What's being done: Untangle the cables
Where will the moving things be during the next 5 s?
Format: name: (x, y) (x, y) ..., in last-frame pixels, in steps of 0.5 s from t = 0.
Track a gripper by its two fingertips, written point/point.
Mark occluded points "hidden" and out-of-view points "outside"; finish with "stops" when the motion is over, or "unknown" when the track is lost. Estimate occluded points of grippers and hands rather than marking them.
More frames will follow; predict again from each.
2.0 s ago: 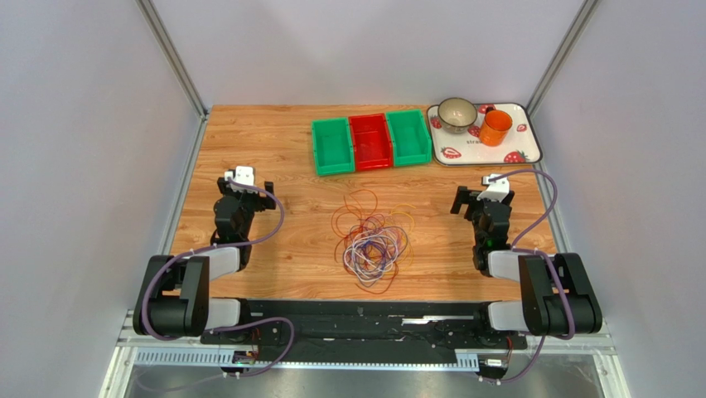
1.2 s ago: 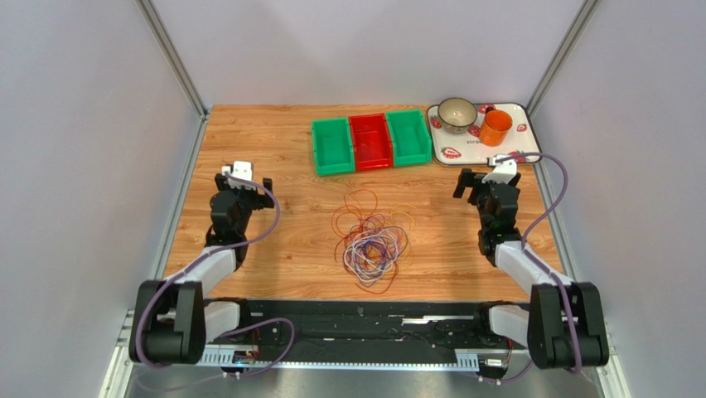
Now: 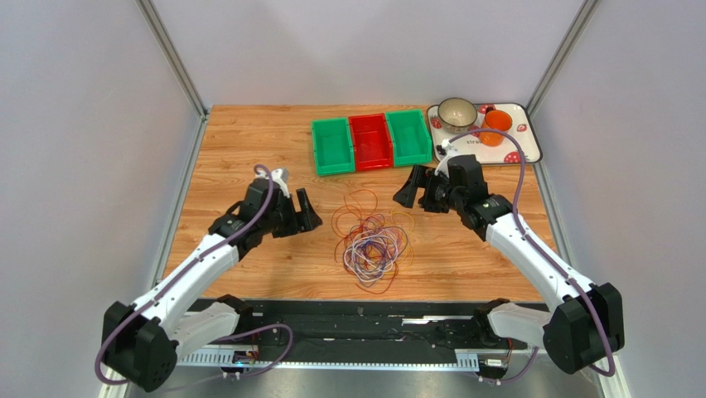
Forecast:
orange cable: (355, 223) (355, 223) (355, 223) (355, 223) (355, 223) (355, 223) (355, 223) (355, 223) (360, 217) (366, 191) (372, 122)
robot's left gripper: (298, 227)/(321, 222) (328, 232)/(344, 230) (344, 211)/(360, 210) (352, 205)/(364, 204) (359, 204)/(359, 204) (349, 153)/(365, 152) (346, 200)/(363, 199) (350, 209)/(373, 208) (366, 199)/(366, 199) (373, 132)/(373, 132) (367, 84)/(367, 84)
robot's right gripper: (395, 197)/(419, 201) (398, 210)/(421, 213) (397, 216)/(420, 219) (397, 216)/(420, 220) (398, 219)/(421, 222) (400, 205)/(424, 209) (404, 216)/(427, 220) (404, 221)/(428, 225) (403, 221)/(426, 225) (401, 211)/(424, 215) (409, 195)/(431, 194)

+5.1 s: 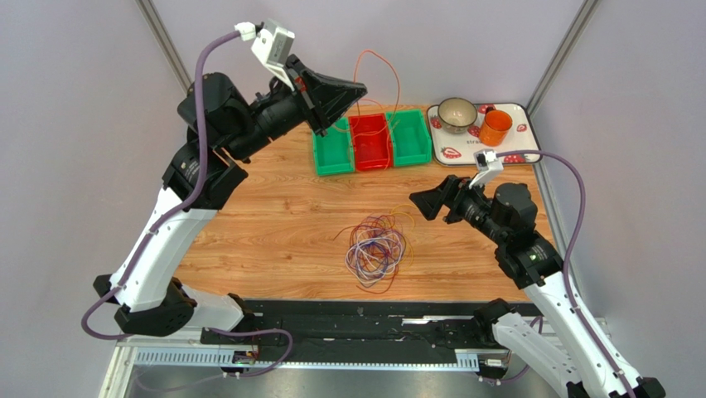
orange cable: (373, 110) (385, 205) (397, 225) (400, 230) (403, 228) (409, 188) (414, 148) (416, 116) (415, 107) (406, 112) (410, 115)
robot's left gripper: (366, 88)/(366, 88) (389, 194)/(389, 194) (399, 212)/(399, 212) (401, 222)/(401, 222) (404, 218)/(404, 218) (372, 182)/(394, 195) (307, 185)/(338, 194) (267, 207)/(299, 213) (263, 219)/(295, 226) stops
robot's right gripper: (411, 195)/(432, 193) (417, 200)/(438, 192) (409, 203)/(427, 193) (408, 208)/(419, 197) (411, 203)/(411, 203) (424, 174)/(424, 174) (438, 108)/(438, 108) (440, 60)/(440, 60) (432, 40)/(432, 40) (421, 39)/(421, 39) (431, 28)/(431, 28)

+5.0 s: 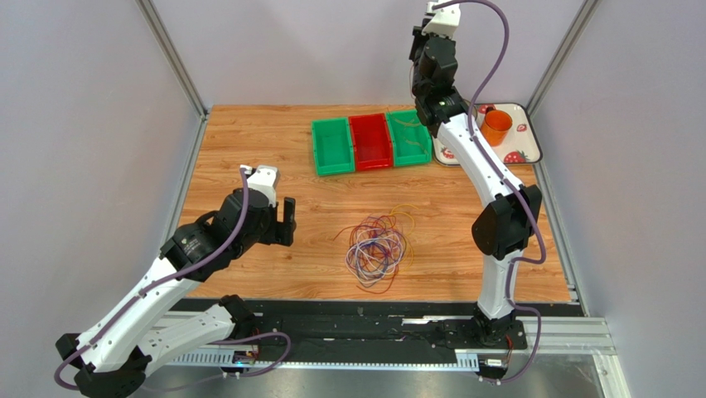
orange cable: (410, 116) (410, 123) (409, 130) (408, 136) stops
robot's left gripper: (264, 218)/(294, 224) (262, 227)/(291, 232) (261, 227)/(290, 231) (260, 226)/(289, 230) (261, 226)/(289, 230) (261, 226)/(289, 230) (262, 225)/(291, 229) (262, 225)/(290, 229) (262, 225)/(290, 229) (266, 224)/(295, 228) (309, 215)/(335, 218)
robot's right gripper: (432, 29)/(432, 29) (432, 39)/(432, 39) (421, 74)/(421, 74) (413, 93)/(413, 93) (419, 118)/(419, 118) (410, 119)/(410, 119) (406, 118)/(406, 118) (406, 125)/(409, 125) (403, 107)/(419, 106) (419, 110)/(435, 112) (416, 191)/(430, 195)

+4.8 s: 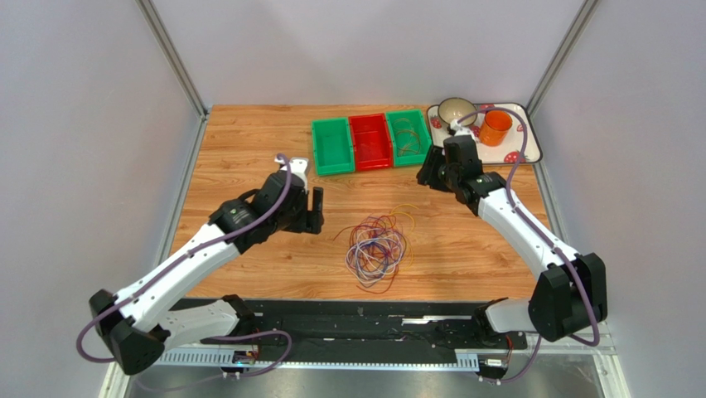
robot's left gripper: (295, 217)/(322, 220) (328, 215)/(351, 218) (342, 220)/(359, 222) (347, 243)/(359, 246) (352, 245)/(359, 246) (358, 243)/(358, 243) (354, 180)/(354, 180) (338, 188)/(348, 190) (343, 212)/(356, 215) (353, 217)/(362, 220) (353, 218)/(362, 220)
robot's right gripper: (418, 175)/(432, 179) (406, 207)/(418, 211) (390, 219)/(401, 221) (390, 221)/(401, 223) (390, 223)/(400, 225) (389, 223)/(400, 225) (386, 209)/(398, 211) (385, 193)/(401, 191) (390, 214)/(400, 215) (392, 227)/(397, 228) (391, 231)/(396, 232)

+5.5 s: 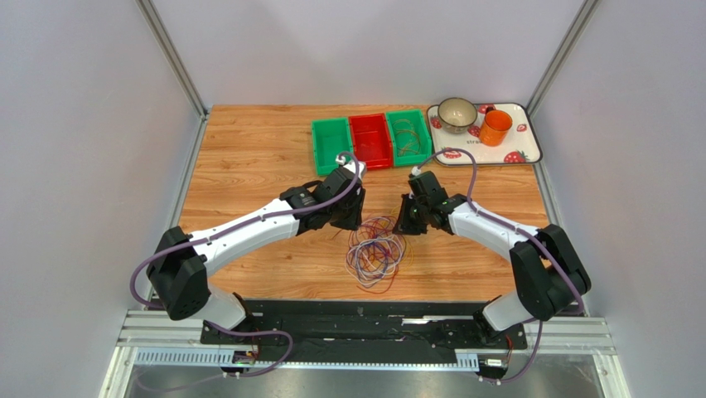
white cable: (373, 250) (375, 236) (370, 191) (367, 134) (375, 109) (377, 94) (374, 95) (368, 113) (369, 122) (370, 142) (370, 144)
robot's left gripper: (352, 220)/(360, 222) (345, 218)/(354, 220) (303, 209)/(318, 213) (282, 225)/(297, 229) (262, 228)/(277, 231) (248, 226)/(264, 227) stops
robot's right gripper: (393, 231)/(394, 232) (398, 222)/(398, 222) (396, 178)/(396, 178) (401, 91)/(401, 91) (405, 74)/(405, 74) (392, 72)/(392, 72) (383, 68)/(383, 68) (379, 80)/(379, 80) (381, 89)/(381, 89) (381, 118)/(381, 118) (378, 135)/(378, 135)

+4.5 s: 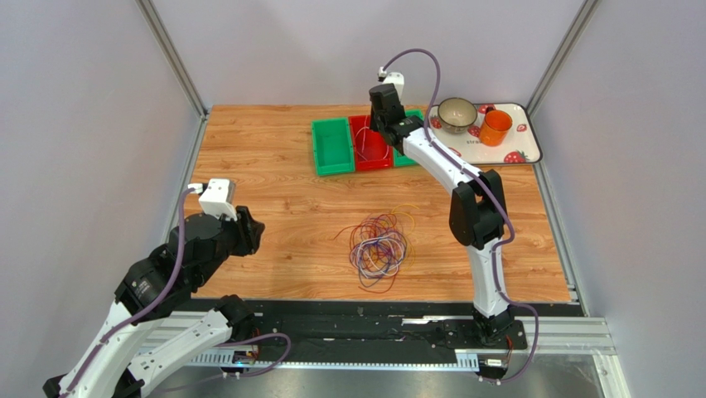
robot's left gripper: (248, 223)/(264, 224) (248, 223)/(264, 224) (250, 222)/(265, 224) (278, 218)/(291, 220) (342, 170)/(356, 171) (384, 131)/(395, 131) (394, 135)/(405, 135) (394, 130)/(404, 127) (397, 129)/(402, 127) (396, 132)/(396, 132) (370, 132)/(370, 132)
robot's right gripper: (381, 118)/(381, 118) (378, 135)/(378, 135) (379, 127)/(390, 127) (399, 143)/(411, 144) (417, 176)/(431, 179) (429, 191)/(445, 195) (427, 200)/(441, 203) (425, 202)/(439, 205) (425, 202)/(439, 205) (423, 203)/(436, 206) (420, 204)/(433, 206)

